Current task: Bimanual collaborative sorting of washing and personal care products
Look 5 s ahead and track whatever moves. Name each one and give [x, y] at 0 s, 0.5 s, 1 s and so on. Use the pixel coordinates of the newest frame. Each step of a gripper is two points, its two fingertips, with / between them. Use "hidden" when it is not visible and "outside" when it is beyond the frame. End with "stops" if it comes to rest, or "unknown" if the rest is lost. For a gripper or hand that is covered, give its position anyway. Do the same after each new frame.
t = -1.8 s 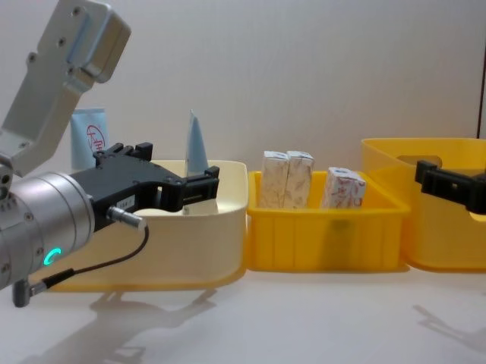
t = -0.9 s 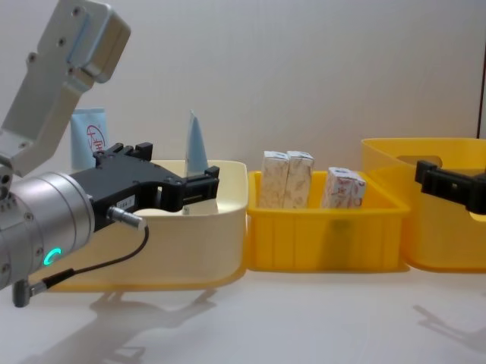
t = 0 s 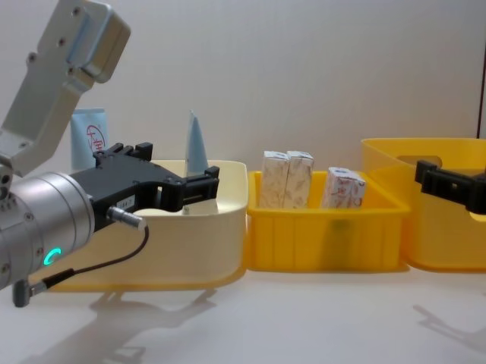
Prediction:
right gripper: [421, 171]/[484, 167] [403, 171]/[472, 165] [370, 172]/[436, 165] [337, 172]/[400, 164] [322, 174]/[383, 167] [318, 178]/[380, 172] [314, 182]/[376, 176] [310, 180]/[371, 175] [317, 177]/[359, 174] [321, 176]/[353, 173] [322, 172]/[351, 169]

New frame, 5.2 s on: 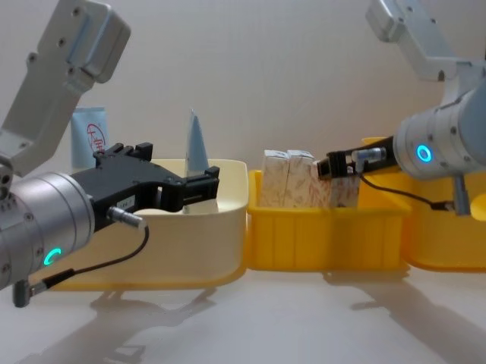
red patterned tissue pack: [333, 204] [329, 162] [392, 107] [454, 53] [482, 61] [459, 106] [432, 155] [429, 172] [425, 189] [424, 196] [424, 196]
left gripper: [146, 150]/[213, 175] [146, 150]/[213, 175] [146, 150]/[213, 175] [146, 150]/[213, 175] [146, 150]/[213, 175] [146, 150]/[213, 175] [148, 150]/[215, 175] [154, 149]/[218, 173] [159, 148]/[221, 172] [166, 140]/[224, 163] [173, 126]/[226, 148]
right gripper: [321, 170]/[350, 167] [318, 126]/[348, 124] [382, 74]/[411, 72] [445, 22]/[473, 21] [476, 31]/[484, 29] [454, 52]/[479, 51] [420, 65]/[465, 65] [409, 67]/[459, 67] [397, 69]/[452, 69] [392, 70]/[449, 70] [391, 70]/[449, 70]

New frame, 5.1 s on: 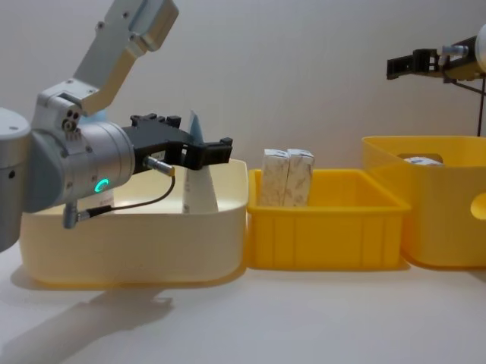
blue and white cleanser tube: [199, 180] [198, 178] [198, 177] [199, 176] [193, 176] [177, 177] [160, 178] [150, 179] [151, 176] [157, 157] [150, 166]
left gripper: [175, 123]/[226, 146] [187, 125]/[216, 138] [196, 127]/[213, 134] [201, 127]/[216, 133] [197, 127]/[211, 132] [179, 127]/[192, 132] [162, 127]/[173, 131] [146, 128]/[156, 133] [150, 124]/[162, 128] [159, 102]/[170, 105] [166, 103]/[177, 107]

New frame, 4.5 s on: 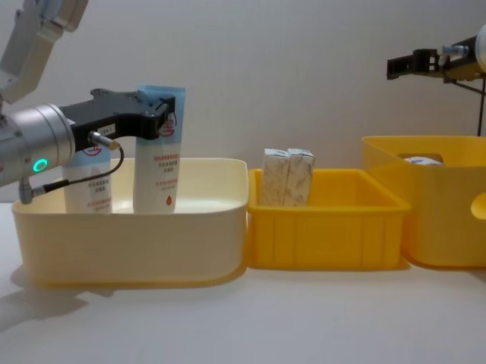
blue and white cleanser tube: [157, 157] [150, 166] [143, 175] [141, 178] [143, 178] [144, 178] stops
left gripper: [159, 102]/[170, 105] [166, 103]/[177, 107] [173, 104]/[183, 109] [178, 106]/[191, 111] [173, 104]/[201, 115] [166, 97]/[213, 116] [170, 78]/[223, 102] [181, 63]/[232, 88] [171, 91]/[217, 113] [161, 91]/[205, 114] [152, 92]/[193, 115]

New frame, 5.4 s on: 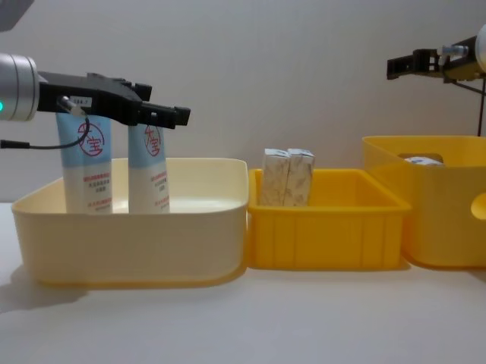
blue and white cleanser tube: [148, 177] [147, 177] [144, 176] [143, 174] [142, 173] [138, 172] [136, 172] [134, 173] [133, 173] [132, 172] [135, 162]
blue and white cleanser tube: [87, 177] [87, 177] [81, 177] [77, 175] [77, 175] [78, 174] [77, 175] stops
left gripper: [144, 92]/[184, 116] [132, 94]/[172, 118] [124, 118]/[158, 140] [123, 135]/[157, 155] [125, 140]/[158, 159] [129, 142]/[154, 156] [135, 143]/[151, 153] [137, 145]/[150, 152] [137, 145]/[149, 151] [137, 144]/[149, 151] [142, 132]/[153, 139]

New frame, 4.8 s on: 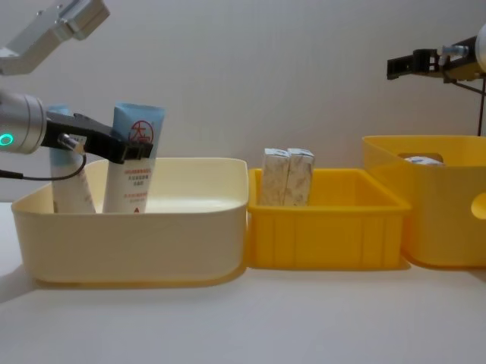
blue and white cleanser tube: [131, 172] [143, 146] [159, 127] [158, 92] [156, 62] [154, 40] [159, 28] [168, 22] [177, 23] [183, 32] [190, 39]
left gripper: [137, 143]/[148, 150] [149, 116]/[161, 122] [164, 99]/[176, 105] [165, 67]/[177, 71] [163, 37]/[175, 40] [159, 10]/[171, 14] [163, 0]/[173, 2] [171, 0]/[180, 1] [179, 0]/[188, 0] [188, 0]/[198, 0] [195, 0]/[205, 0]
right gripper: [391, 70]/[449, 70] [391, 70]/[449, 70] [391, 70]/[449, 70] [387, 66]/[444, 69] [375, 60]/[429, 63] [348, 47]/[399, 51] [310, 53]/[358, 52] [263, 70]/[309, 63] [220, 83]/[264, 69] [183, 91]/[226, 67] [163, 93]/[206, 65]

